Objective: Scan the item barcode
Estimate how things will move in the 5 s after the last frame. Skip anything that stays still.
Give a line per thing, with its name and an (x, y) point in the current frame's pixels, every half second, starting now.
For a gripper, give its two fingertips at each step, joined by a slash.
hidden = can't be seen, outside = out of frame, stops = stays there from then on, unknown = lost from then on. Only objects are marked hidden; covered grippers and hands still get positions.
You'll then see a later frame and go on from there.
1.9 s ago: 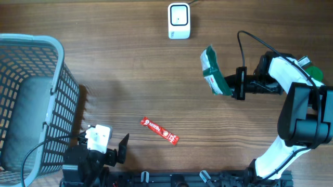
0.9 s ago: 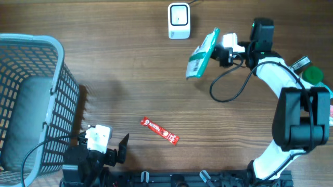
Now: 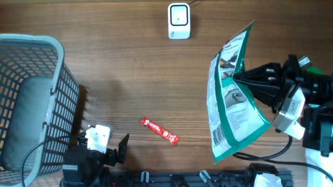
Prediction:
green 3M glove packet: (234, 99) (208, 44) (166, 29) (247, 47) (277, 53) (281, 54) stops
red Nescafe sachet: (160, 130) (160, 130) (160, 130) (160, 130) (160, 130) (160, 130) (160, 130) (161, 125) (160, 115) (159, 112) (163, 109)
robot's right gripper: (233, 80)/(233, 79) (214, 43)/(214, 44) (176, 29)/(176, 30) (249, 51)/(249, 52) (299, 32)/(306, 51) (171, 88)/(192, 90) (158, 126)/(168, 128) (157, 136)/(157, 136) (176, 103)/(180, 105) (155, 106)/(170, 116) (161, 116)/(161, 116)

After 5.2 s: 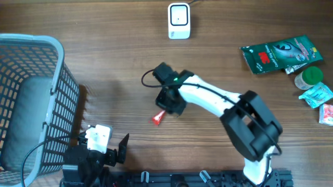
red Nescafe sachet: (165, 108) (149, 95) (146, 79) (149, 90) (167, 68) (165, 23) (219, 44) (288, 78) stops
robot's right gripper: (165, 109)/(165, 109) (148, 96)/(148, 95) (142, 70)/(142, 69) (150, 96)/(150, 96) (167, 65)/(167, 65) (163, 23)/(163, 24) (231, 45)/(231, 45) (297, 51)/(313, 73) (310, 101)/outside (289, 141)/outside (241, 98)/(272, 88)

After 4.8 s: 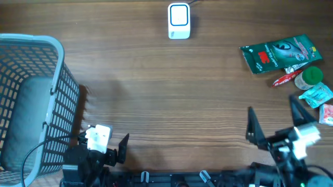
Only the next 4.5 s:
robot's left gripper: (100, 128)/(127, 135) (100, 128)/(127, 135) (100, 128)/(127, 135) (98, 110)/(127, 119) (98, 97)/(126, 103) (93, 98)/(121, 101) (92, 98)/(121, 101) (92, 98)/(121, 101) (92, 98)/(121, 101) (89, 98)/(117, 100)
robot's right gripper: (252, 107)/(290, 96) (242, 94)/(268, 92) stops

